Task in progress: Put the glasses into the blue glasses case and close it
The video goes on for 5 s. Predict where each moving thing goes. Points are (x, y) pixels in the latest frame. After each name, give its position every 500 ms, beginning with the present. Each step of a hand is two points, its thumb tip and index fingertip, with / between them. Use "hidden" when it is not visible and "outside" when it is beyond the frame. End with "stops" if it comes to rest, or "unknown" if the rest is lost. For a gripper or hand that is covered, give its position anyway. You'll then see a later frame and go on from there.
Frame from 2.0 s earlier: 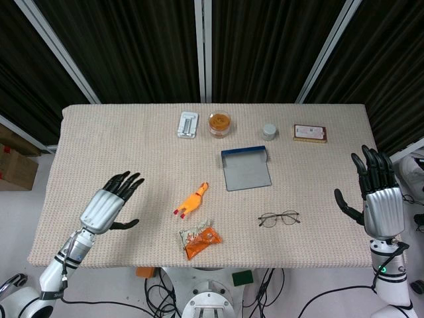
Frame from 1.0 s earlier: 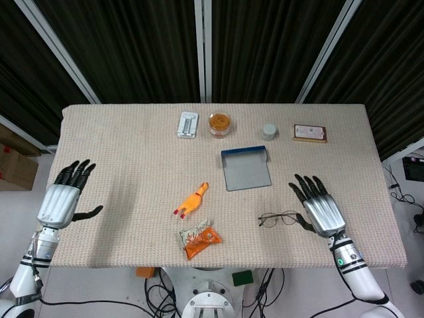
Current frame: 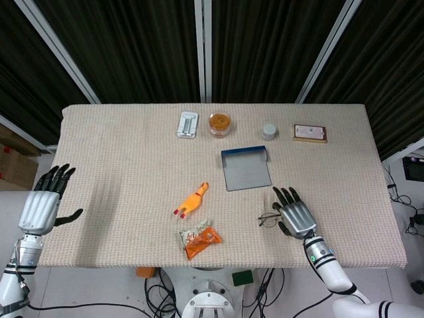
wire-rimmed glasses: (279, 219) (279, 219) (279, 219) (278, 217) (270, 201) (254, 178) (244, 165) (240, 163) stops
left robot hand: (81, 210)/(75, 169) (81, 211)/(75, 170) (81, 211)/(76, 170) (81, 211)/(76, 171) (78, 212)/(72, 171) (73, 212)/(66, 171) (67, 213)/(59, 172) (66, 214)/(57, 173) (68, 214)/(60, 174) stops
right robot hand: (280, 222)/(274, 205) (278, 219)/(276, 207) (278, 217)/(276, 209) (278, 215)/(276, 207) (269, 200)/(269, 192) (254, 177)/(253, 169) (244, 165)/(242, 158) (239, 163)/(236, 152) (242, 167)/(238, 153) (245, 174)/(239, 160) (243, 172)/(239, 160)

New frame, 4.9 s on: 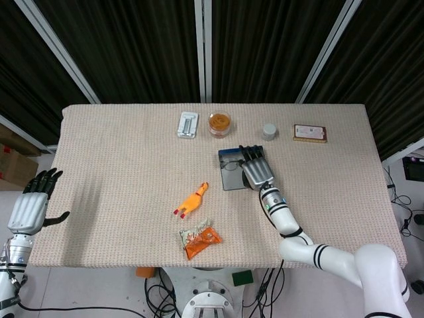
wire-rimmed glasses: (240, 164) (240, 161) (239, 159) (239, 158) (239, 158) (238, 157) (238, 158) (239, 158) (240, 162) (245, 172) hidden
blue glasses case: (242, 168) (242, 168) (242, 168) (242, 168) (242, 168) (241, 165) (241, 162) (241, 164) (242, 164) (249, 176) (265, 190)
right robot hand: (244, 172)/(240, 162) (242, 169)/(237, 155) (242, 171)/(237, 156) (253, 185)/(243, 161) (254, 188)/(244, 164) (250, 184)/(243, 168) (247, 180)/(241, 169) (248, 181)/(242, 167) (248, 176)/(245, 166) (260, 183)/(258, 173) (276, 192)/(274, 184)

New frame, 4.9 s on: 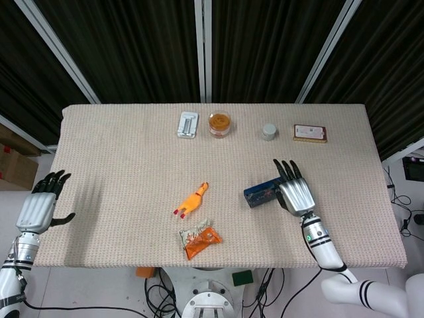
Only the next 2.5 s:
blue glasses case: (266, 191) (261, 187) (258, 183) stops
left robot hand: (74, 214)/(70, 174) (71, 213)/(67, 173) (70, 213)/(65, 173) (70, 213)/(65, 173) (66, 213)/(59, 173) (62, 213)/(54, 172)
right robot hand: (278, 193)/(276, 185) (270, 188)/(266, 176) (265, 186)/(258, 162) (264, 185)/(256, 153) (296, 189)/(293, 156) (329, 195)/(331, 160)

